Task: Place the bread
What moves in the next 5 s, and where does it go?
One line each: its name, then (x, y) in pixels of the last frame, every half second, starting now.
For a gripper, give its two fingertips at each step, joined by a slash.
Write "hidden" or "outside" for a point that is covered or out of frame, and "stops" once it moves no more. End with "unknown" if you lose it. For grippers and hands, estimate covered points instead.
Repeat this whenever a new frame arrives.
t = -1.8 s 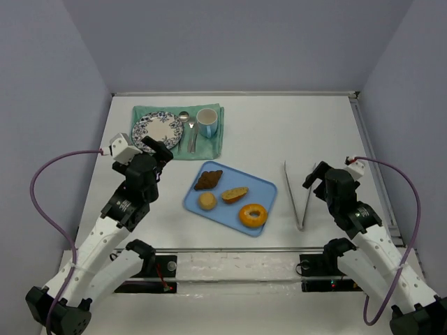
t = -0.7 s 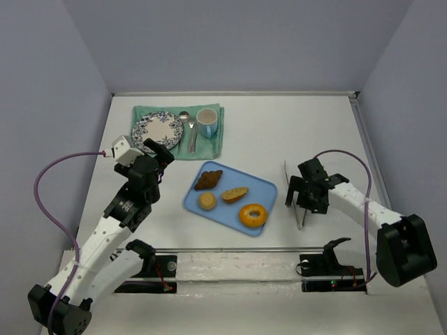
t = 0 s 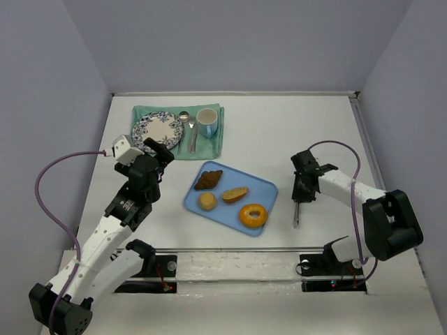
metal tongs: (298, 194) (286, 189) (273, 179) (256, 168) (254, 184) (249, 190) (227, 168) (185, 132) (176, 135) (174, 132) (204, 157)
oblong bread slice: (235, 194) (235, 194) (235, 194) (235, 194) (235, 194) (229, 187) (210, 158) (169, 117) (159, 124) (158, 136) (157, 138)
robot's right gripper: (296, 200)/(300, 201) (286, 184)/(289, 184) (273, 191)/(280, 189) (259, 170)/(265, 165) (252, 202)/(257, 191) (257, 204)/(261, 195) (237, 177)/(240, 173) (188, 132)/(191, 129) (179, 146)/(181, 143) (174, 143)/(182, 136) (209, 156)/(218, 149)

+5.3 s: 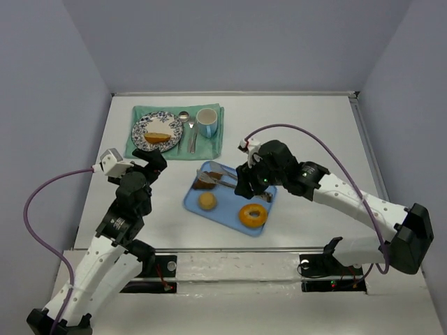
metal tongs: (231, 182) (233, 205) (230, 207) (234, 194) (211, 159) (179, 131) (176, 139) (178, 122) (233, 140) (293, 193) (295, 207)
small round bun: (207, 201) (207, 200) (208, 198) (206, 181) (187, 140) (162, 112) (165, 122) stops
robot's right gripper: (234, 191)/(242, 184) (239, 215)/(248, 206) (234, 217)/(243, 208) (239, 202)/(241, 200) (212, 154)/(214, 153) (182, 136)/(185, 135) (177, 147)/(189, 141) (179, 131)/(191, 125) (232, 140)/(247, 138) (289, 201)/(304, 207) (288, 207)/(309, 218)

